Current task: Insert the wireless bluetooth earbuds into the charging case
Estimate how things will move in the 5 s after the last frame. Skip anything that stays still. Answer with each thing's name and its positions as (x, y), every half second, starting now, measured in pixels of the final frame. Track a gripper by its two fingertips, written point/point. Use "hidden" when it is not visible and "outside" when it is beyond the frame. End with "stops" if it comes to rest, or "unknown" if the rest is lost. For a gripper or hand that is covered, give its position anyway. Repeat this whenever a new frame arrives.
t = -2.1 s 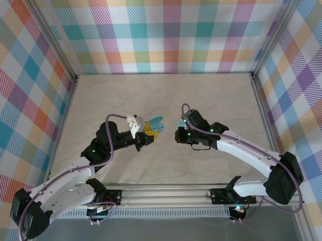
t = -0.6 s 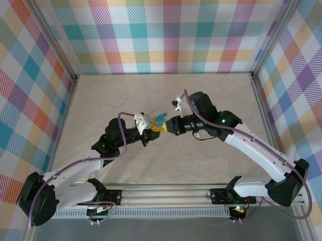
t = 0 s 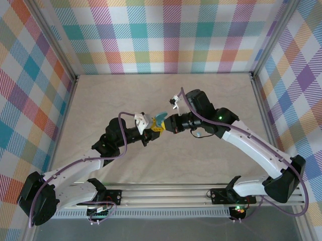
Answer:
robot's right gripper: (163, 125)/(164, 125) (162, 124)/(163, 124) (160, 125)/(162, 125) (160, 128)/(161, 127) (159, 129)/(161, 128) (157, 130)/(162, 128) (158, 129)/(163, 126) (160, 128)/(165, 125) (163, 115)/(166, 114) (160, 114)/(161, 114) (173, 115)/(180, 113)

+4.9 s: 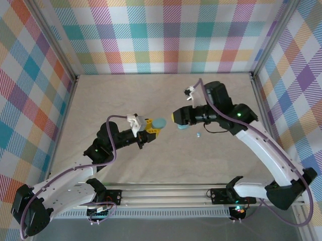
teal earbud charging case: (159, 124) (158, 122) (160, 118) (162, 110) (158, 103) (156, 106) (156, 109) stops
teal earbud charging case: (183, 125) (183, 125) (183, 125) (183, 125) (183, 125) (183, 125) (183, 125) (183, 125) (182, 125) (180, 126) (176, 129)
robot's left gripper: (157, 124)/(160, 129) (157, 122)/(159, 127) (160, 119)/(162, 123) (154, 112)/(164, 127) (138, 113)/(153, 125) (122, 119)/(141, 122) (129, 123)/(147, 126) (142, 127)/(157, 132) (149, 126)/(163, 132) stops
robot's right gripper: (172, 117)/(178, 115) (164, 115)/(169, 118) (161, 117)/(163, 119) (161, 116)/(163, 118) (160, 101)/(162, 103) (155, 106)/(157, 108) (158, 103)/(168, 106) (175, 103)/(188, 102) (176, 125)/(192, 121) (175, 128)/(190, 124) (169, 126)/(180, 123)

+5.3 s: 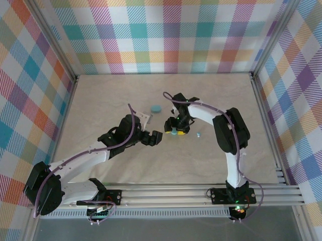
teal earbud charging case: (174, 130) (174, 130) (173, 129) (173, 129) (173, 129) (174, 127) (175, 126) (175, 121) (174, 116) (173, 110) (170, 110)
robot's left gripper: (146, 127)/(161, 134) (150, 127)/(163, 132) (163, 125)/(173, 131) (165, 128)/(173, 134) (167, 128)/(171, 133) (170, 130)/(173, 134) (172, 129)/(175, 133) (172, 130)/(175, 133) (159, 117)/(168, 128) (160, 110)/(167, 123) (163, 107)/(170, 118)
robot's right gripper: (167, 132)/(177, 133) (168, 119)/(177, 123) (186, 117)/(195, 123) (189, 117)/(198, 123) (189, 118)/(197, 124) (186, 123)/(194, 129) (177, 125)/(185, 131) (175, 126)/(178, 128) (175, 118)/(177, 120) (176, 107)/(177, 110) (172, 109)/(172, 112)

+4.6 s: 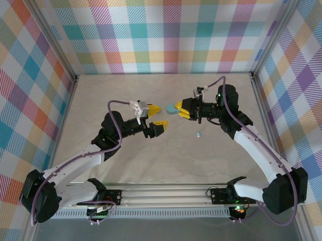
teal earbud charging case: (173, 109) (170, 110) (167, 111) (167, 111) (167, 110) (165, 111) (160, 114) (159, 118) (160, 120) (161, 121) (162, 124)
robot's left gripper: (161, 109)/(167, 121) (164, 107)/(170, 118) (165, 108)/(170, 118) (165, 108)/(170, 116) (166, 108)/(170, 116) (166, 110)/(169, 115) (157, 115)/(160, 120) (157, 120)/(159, 125) (160, 121)/(161, 126) (161, 123)/(162, 128) (161, 125)/(163, 130)
robot's right gripper: (176, 107)/(176, 110) (171, 109)/(172, 111) (170, 109)/(171, 112) (169, 110)/(170, 112) (169, 109)/(170, 112) (169, 105)/(171, 113) (178, 107)/(182, 107) (173, 119)/(180, 114) (165, 126)/(170, 118) (165, 118)/(172, 110) (168, 129)/(172, 117)

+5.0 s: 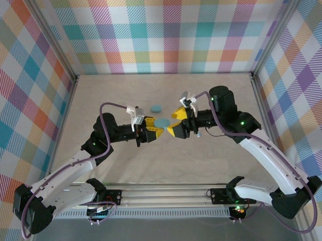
robot's right gripper: (168, 128)/(172, 117) (166, 131)/(169, 119) (167, 126)/(171, 117) (167, 121)/(172, 112) (170, 112)/(177, 103) (173, 107)/(182, 100) (171, 130)/(176, 117) (167, 126)/(172, 113) (166, 118)/(175, 108) (165, 119)/(173, 109) (170, 112)/(179, 105)

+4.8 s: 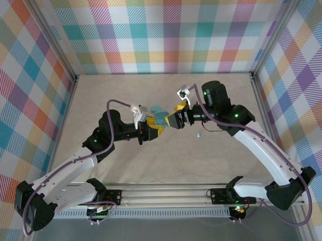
small teal earbud: (198, 135) (198, 135) (198, 135) (198, 135) (198, 137) (198, 140) (198, 142) (197, 146) (197, 148) stops
robot's right gripper: (166, 118)/(175, 109) (188, 101)/(197, 100) (197, 121)/(202, 123) (195, 128)/(200, 130) (192, 131)/(197, 133) (193, 135)/(197, 136) (193, 137)/(198, 139) (194, 141)/(199, 143) (194, 144)/(199, 146) stops

